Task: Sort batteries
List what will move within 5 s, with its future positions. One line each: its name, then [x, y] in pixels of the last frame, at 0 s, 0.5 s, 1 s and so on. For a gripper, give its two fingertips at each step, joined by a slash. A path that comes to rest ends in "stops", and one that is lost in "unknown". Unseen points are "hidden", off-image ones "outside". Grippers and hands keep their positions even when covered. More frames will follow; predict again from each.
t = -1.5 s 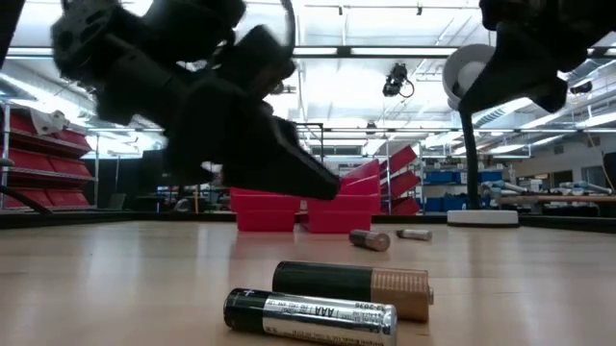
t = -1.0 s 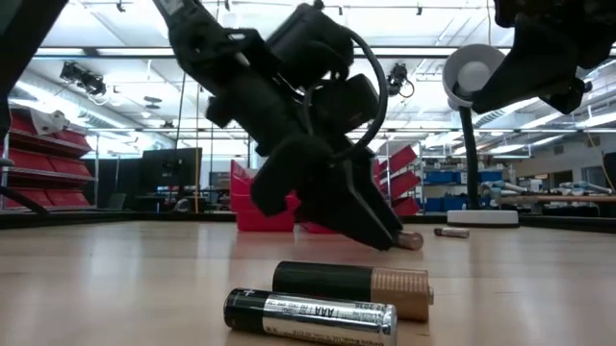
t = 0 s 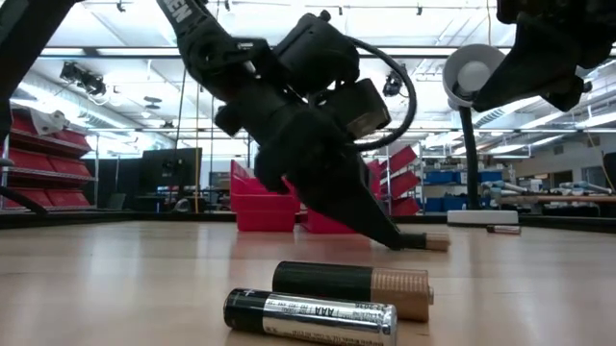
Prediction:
black and copper AA battery: [423, 241] [353, 206] [283, 170] hidden hidden hidden hidden hidden hidden hidden hidden
silver AAA battery: [503, 230] [522, 228] [541, 227] [553, 227] [557, 227] [556, 227] [557, 227] [557, 227] [557, 227] [552, 227] [529, 220]
robot's left gripper: [400, 243]/[399, 243] [294, 132]/[293, 133] [261, 146]/[261, 147] [256, 167]/[259, 171] [289, 141]/[296, 145] [279, 151]/[284, 156] [288, 144]/[294, 149] [288, 144]/[294, 149] [288, 145]/[294, 149] [287, 145]/[293, 150] [283, 147]/[288, 153]
robot's right gripper: [478, 107]/[478, 107] [480, 110]/[480, 110] [465, 141]/[465, 142] [471, 174]/[475, 172] [508, 186]/[515, 183] [547, 211]/[555, 207] [550, 221]/[558, 217] [546, 216]/[554, 211] [553, 236]/[562, 232] [551, 236]/[552, 235] [525, 229]/[527, 229]

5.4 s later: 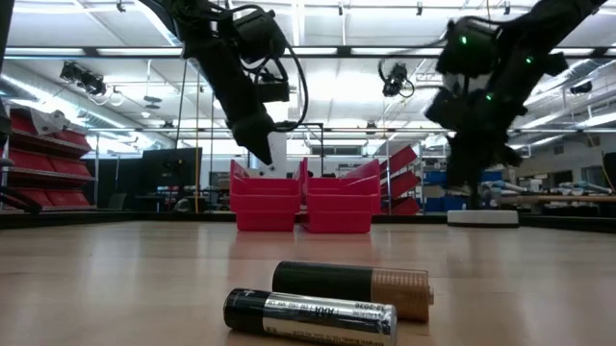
silver AAA battery: [459, 189] [378, 143] [337, 138] hidden hidden hidden hidden hidden hidden hidden hidden
robot's left gripper: [265, 156]/[269, 163] [241, 148]/[246, 156] [222, 152]/[229, 159] [208, 181]/[215, 187] [220, 194]/[226, 198] [235, 201]/[242, 205] [239, 195]/[247, 199] [236, 174]/[244, 177] [243, 143]/[251, 144] [263, 115]/[265, 114] [284, 121]/[278, 112]
robot's right gripper: [446, 189]/[448, 190] [369, 136]/[370, 137] [322, 134]/[324, 136] [320, 136]/[326, 140] [341, 140]/[341, 143] [350, 214]/[350, 214] [346, 212]/[346, 212] [340, 204]/[340, 204] [334, 198]/[334, 198] [351, 158]/[352, 158] [417, 140]/[418, 141]

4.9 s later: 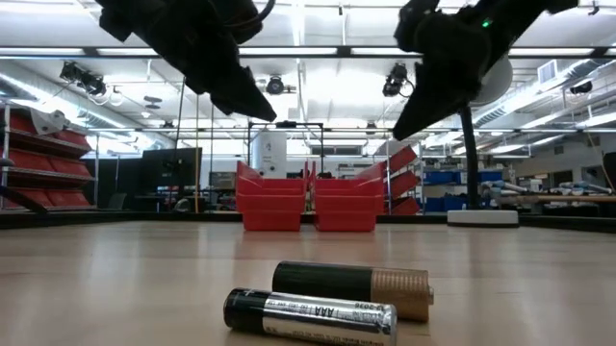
black and copper AA battery: hidden hidden hidden hidden hidden hidden hidden [447, 157] [318, 111] [282, 124] hidden
robot's left gripper: [274, 119]/[269, 111] [315, 165]/[304, 158] [320, 188]/[310, 182] [322, 189]/[315, 185] [314, 201]/[309, 205] [315, 200]/[310, 204] [317, 197]/[315, 197] [304, 117]/[304, 114] [278, 105]/[281, 102] [266, 122]/[266, 120] [252, 134]/[243, 128]
robot's right gripper: [396, 137]/[397, 138] [577, 180]/[577, 179] outside outside outside outside outside [416, 149]/[419, 152] [317, 106]/[319, 109] [273, 128]/[276, 132] [291, 124]/[299, 132]

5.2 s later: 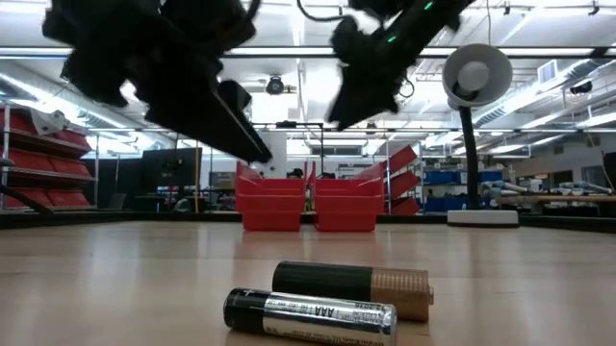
black and copper AA battery: [352, 289] [352, 289] [352, 289] [349, 286] [325, 269] [285, 166] [281, 144] hidden hidden hidden hidden
red plastic bin: [271, 197] [271, 197] [271, 197] [271, 197] [271, 197] [271, 197] [271, 197] [271, 197] [283, 198] stops
red plastic bin: [347, 198] [347, 198] [347, 198] [347, 198] [347, 198] [347, 198] [347, 198] [347, 198] [364, 197] stops
robot's left gripper: [268, 159]/[258, 157] [279, 208]/[255, 204] [258, 209]/[230, 200] [238, 204]/[210, 192] [237, 217]/[215, 215] [216, 254]/[202, 266] [270, 231]/[259, 243] [287, 237]/[284, 246] [283, 243]/[278, 255] [277, 248]/[273, 255] [240, 164]/[201, 140]
robot's right gripper: [327, 121]/[335, 128] [411, 92]/[408, 109] [368, 170]/[344, 180] [375, 276]/[351, 263] [353, 291]/[350, 287] [312, 174]/[312, 173] [292, 147]/[294, 146] [293, 156]/[299, 153] [306, 110]/[313, 112] [368, 71]/[368, 81] [365, 89]/[352, 112]

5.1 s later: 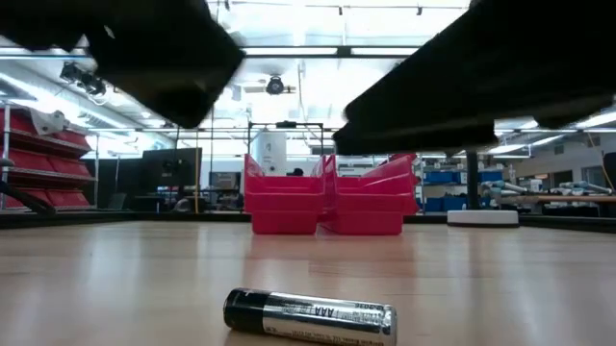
silver AAA battery: [310, 318] [310, 318] [310, 318] [315, 317] [341, 300] [354, 289] [357, 286] [344, 287] [352, 287] [361, 287] [360, 287]
robot's left gripper: [238, 75]/[185, 19] outside [282, 170]/[217, 117] [293, 269]/[267, 294] [330, 241]/[324, 260] [313, 88]/[311, 88] [312, 168]/[306, 169] [313, 184]/[310, 183] [316, 158]/[312, 147] [311, 145]/[305, 130] [311, 145]/[306, 131]
robot's right gripper: [360, 122]/[349, 141] [394, 176]/[363, 197] [405, 313]/[375, 286] outside/[373, 327] [342, 291]/[342, 291] [394, 184]/[394, 184] [422, 197]/[416, 197] [412, 253]/[374, 243] [411, 320]/[334, 285] outside/[366, 286] outside/[355, 280]

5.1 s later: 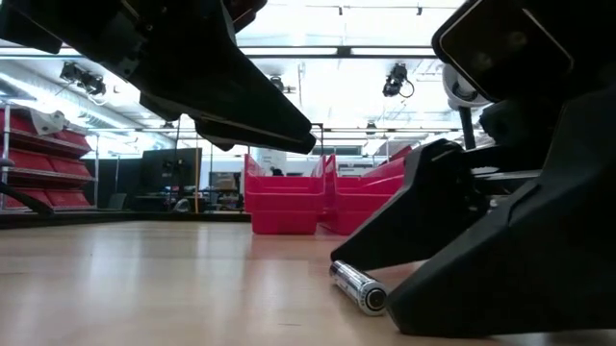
silver AAA battery: [359, 287] [356, 286] [353, 285] [350, 231] [348, 164] hidden hidden hidden hidden hidden hidden
robot's left gripper: [311, 145]/[306, 131] [312, 145]/[307, 130] [313, 143]/[309, 128] [312, 143]/[308, 128] [311, 146]/[307, 131] [312, 148]/[315, 138] [309, 151]/[313, 144] [307, 152]/[312, 145] [300, 161]/[304, 155] [305, 154]/[310, 146] [305, 154]/[310, 146]
robot's right gripper: [412, 343]/[351, 280] [379, 324]/[336, 271] [362, 316]/[328, 275] [344, 291]/[327, 270] [354, 184]/[339, 176] [342, 120]/[347, 119] [359, 166]/[370, 160] [356, 158]/[370, 151] [442, 106]/[445, 115] outside outside

